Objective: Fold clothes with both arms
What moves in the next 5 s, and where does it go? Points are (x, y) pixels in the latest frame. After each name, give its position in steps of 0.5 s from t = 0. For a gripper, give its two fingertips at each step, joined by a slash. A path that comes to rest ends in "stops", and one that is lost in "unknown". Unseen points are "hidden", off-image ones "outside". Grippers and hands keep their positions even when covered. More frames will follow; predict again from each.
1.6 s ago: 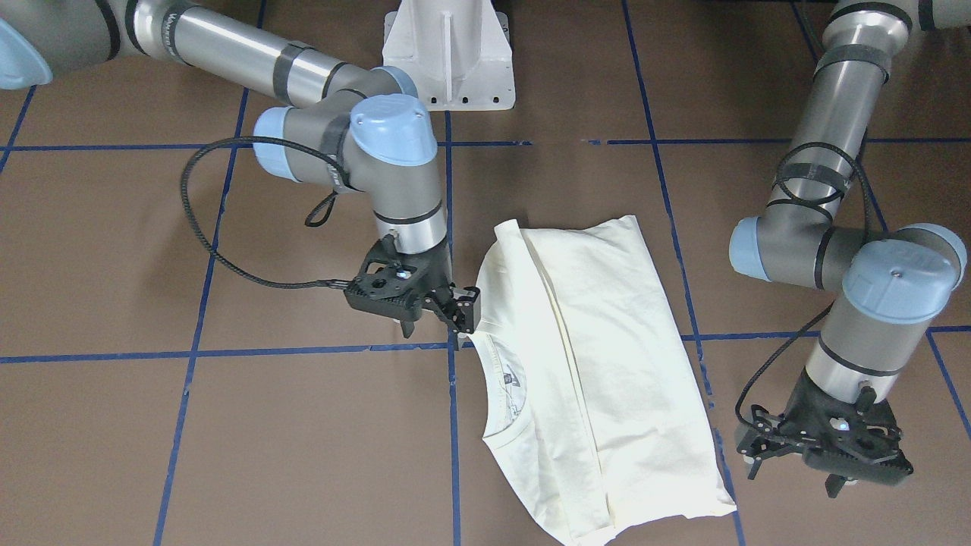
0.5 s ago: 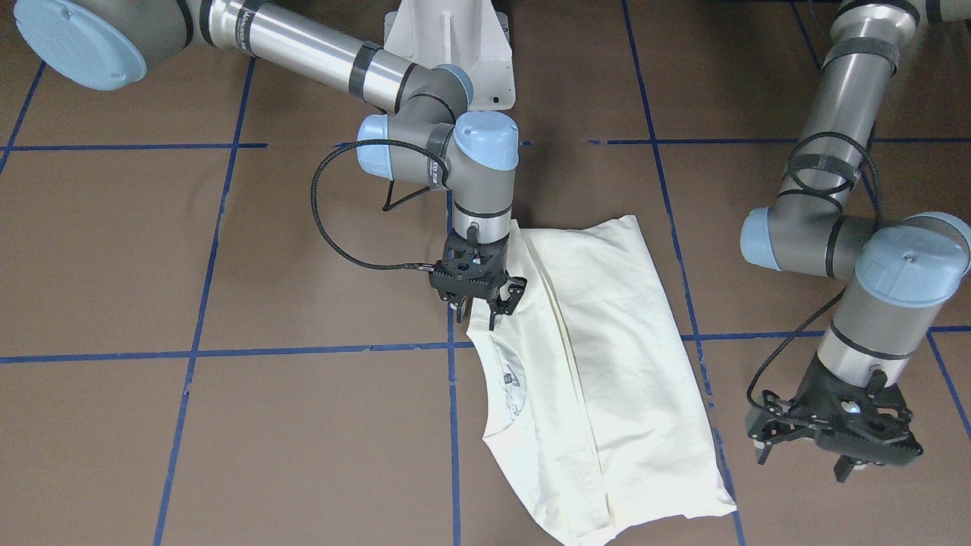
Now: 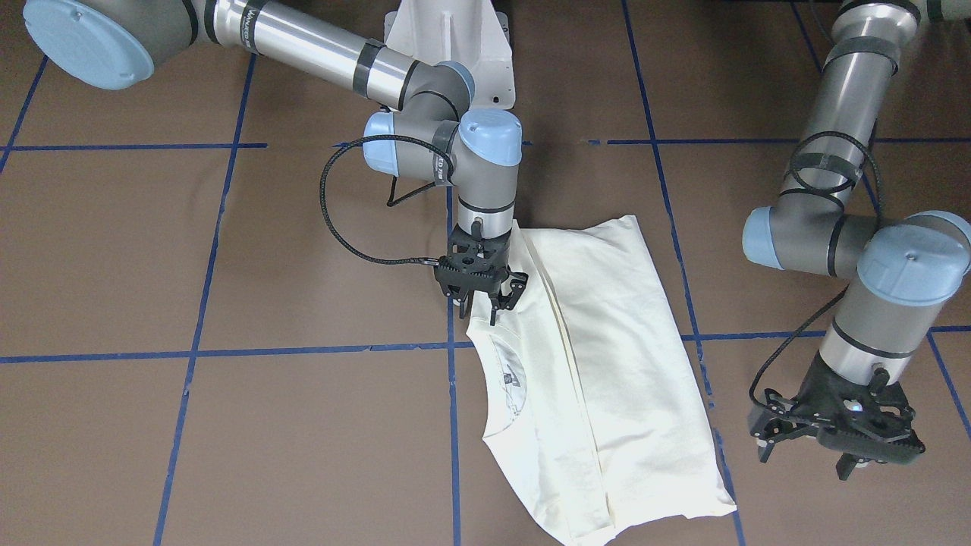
white T-shirt: (593, 379) (575, 373) (557, 367) (532, 356) (486, 333) (457, 317) stops
robot's right gripper: (493, 323)/(465, 317) (486, 323)/(468, 319) (474, 321)/(473, 321) (402, 282)/(402, 281) (357, 242)/(350, 241) (410, 219)/(366, 222) (442, 218)/(392, 225) (433, 227)/(386, 233) (432, 224)/(386, 230) (433, 221)/(386, 228) (410, 230)/(363, 236)

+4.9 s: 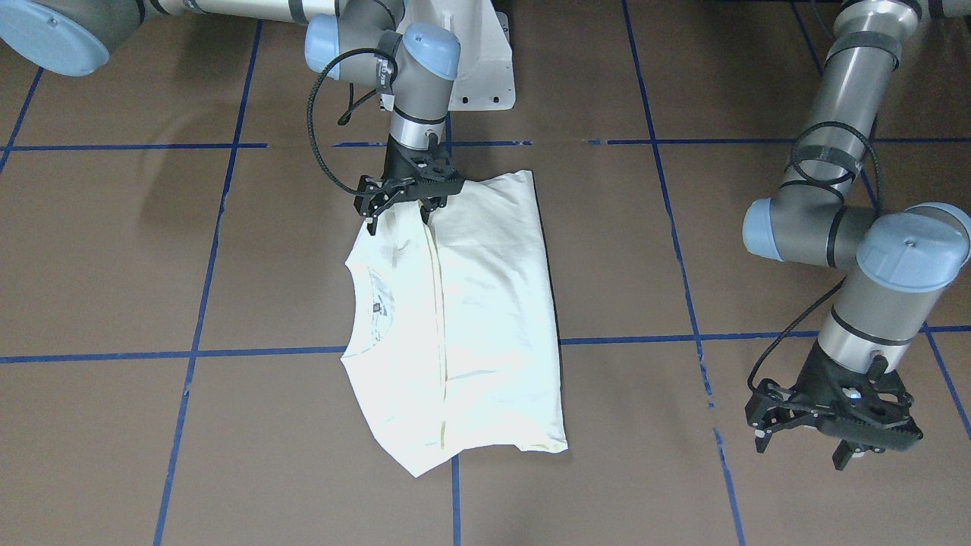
robot's left gripper: (834, 467)/(761, 449) (831, 467)/(758, 449) (830, 467)/(757, 449) (829, 466)/(756, 448) (828, 466)/(755, 448) (828, 466)/(755, 448) (827, 465)/(754, 447) (825, 465)/(752, 447) (818, 463)/(747, 445) (813, 461)/(742, 443) (810, 459)/(739, 441)
robot's right gripper: (415, 229)/(369, 235) (354, 230)/(304, 236) (340, 232)/(285, 237) (417, 259)/(361, 270) (447, 286)/(392, 302) (443, 308)/(404, 319) (430, 316)/(421, 319) (405, 317)/(404, 318) (364, 310)/(363, 311) (386, 322)/(345, 331) (417, 361)/(357, 371)

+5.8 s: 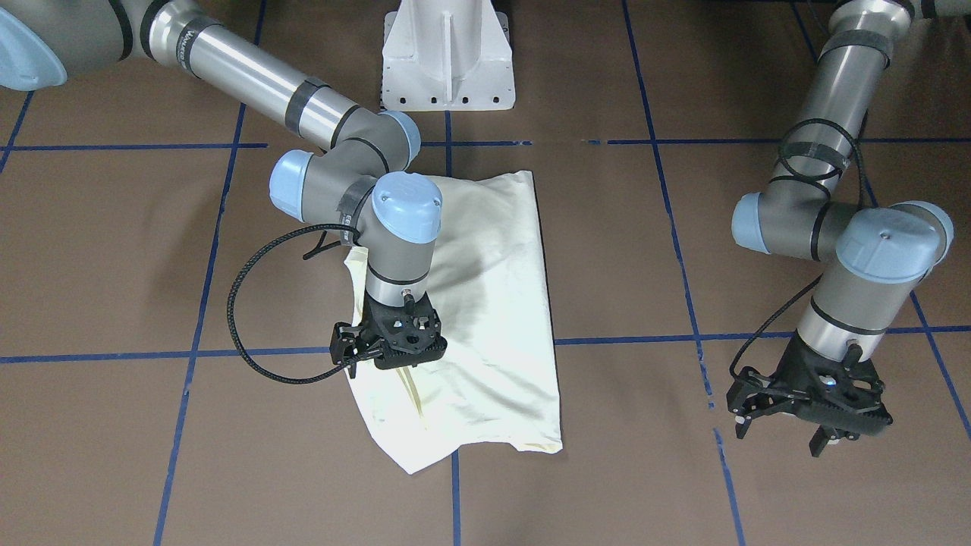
robot's left gripper: (811, 453)/(741, 436) (810, 453)/(741, 435) (806, 452)/(737, 434) (759, 424)/(695, 408) (671, 323)/(619, 309) (600, 228)/(557, 215) (567, 192)/(531, 187) (546, 185)/(522, 185) (532, 178)/(509, 178) stops
robot's right gripper: (411, 364)/(355, 375) (389, 375)/(332, 386) (314, 410)/(251, 424) (331, 382)/(265, 394) (353, 264)/(294, 270) (360, 184)/(309, 184) (350, 169)/(308, 171) stops

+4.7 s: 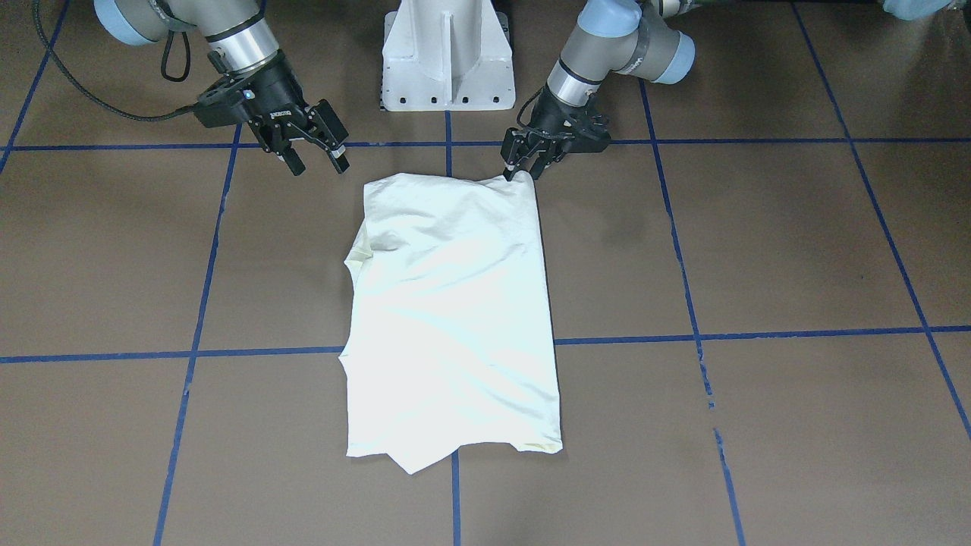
robot's left gripper: (531, 179)/(507, 180) (534, 178)/(508, 179) (534, 179)/(507, 180) (528, 180)/(508, 180) (518, 180)/(512, 180) (508, 178)/(507, 178) stops
robot's right gripper: (344, 173)/(304, 175) (345, 173)/(304, 175) (345, 173)/(304, 175) (344, 173)/(304, 176) (345, 180)/(304, 181) (377, 184)/(341, 175) (402, 188)/(367, 173) (409, 199)/(376, 182) (411, 197)/(380, 182) (415, 205)/(385, 190) (414, 208)/(394, 198)

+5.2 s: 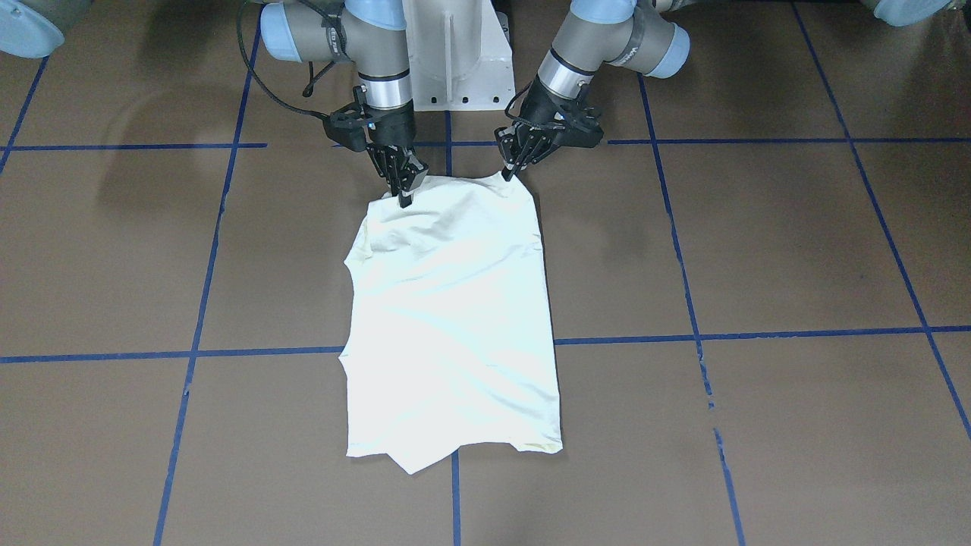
white T-shirt: (451, 318) (441, 257) (436, 210) (438, 202) (437, 228) (435, 252) (435, 252) (435, 252) (434, 256) (428, 265) (423, 273)
robot's left gripper: (507, 180)/(506, 180) (506, 152)/(505, 152) (520, 69)/(518, 69) (515, 107)/(514, 107) (519, 216)/(517, 216) (516, 272)/(514, 272) (526, 278)/(502, 276) (559, 279)/(503, 266) (572, 282)/(515, 268) stops
robot's right gripper: (407, 207)/(400, 204) (397, 174)/(396, 173) (376, 80)/(376, 79) (377, 128)/(377, 128) (383, 225)/(382, 225) (379, 277)/(379, 277) (380, 287)/(367, 282) (413, 269)/(363, 259) (435, 243)/(382, 242) (413, 275)/(360, 271) (358, 359)/(298, 348)

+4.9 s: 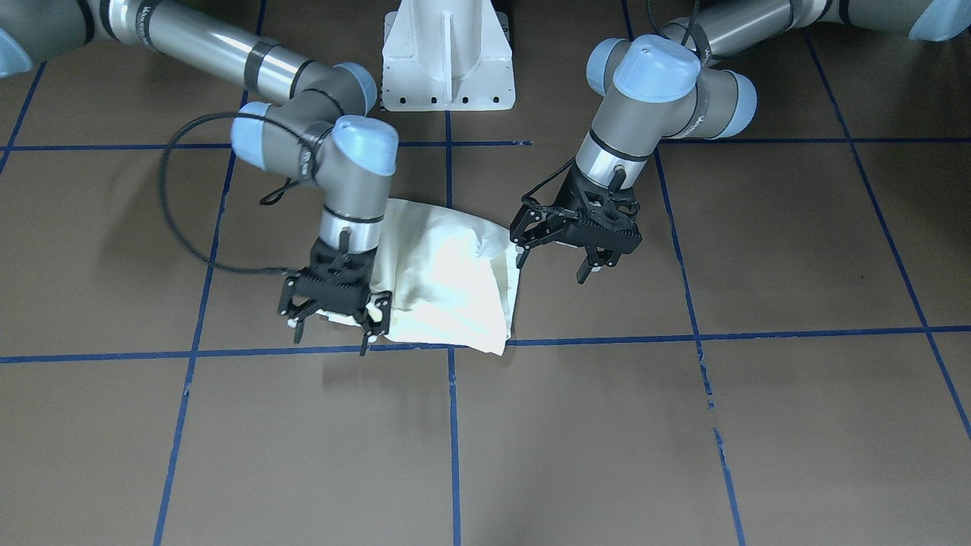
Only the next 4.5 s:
robot's left gripper: (576, 281)/(520, 266) (571, 282)/(518, 260) (551, 279)/(515, 238) (534, 268)/(511, 221) (515, 264)/(495, 215) (505, 257)/(486, 209) (492, 253)/(474, 208) (484, 237)/(478, 221) (489, 219)/(489, 217) (519, 239)/(502, 200)
robot's right gripper: (364, 350)/(305, 339) (347, 377)/(284, 371) (337, 379)/(273, 375) (332, 377)/(268, 372) (327, 375)/(263, 371) (327, 374)/(263, 370) (326, 371)/(263, 367) (324, 369)/(260, 365) (319, 368)/(256, 364) (318, 364)/(254, 361)

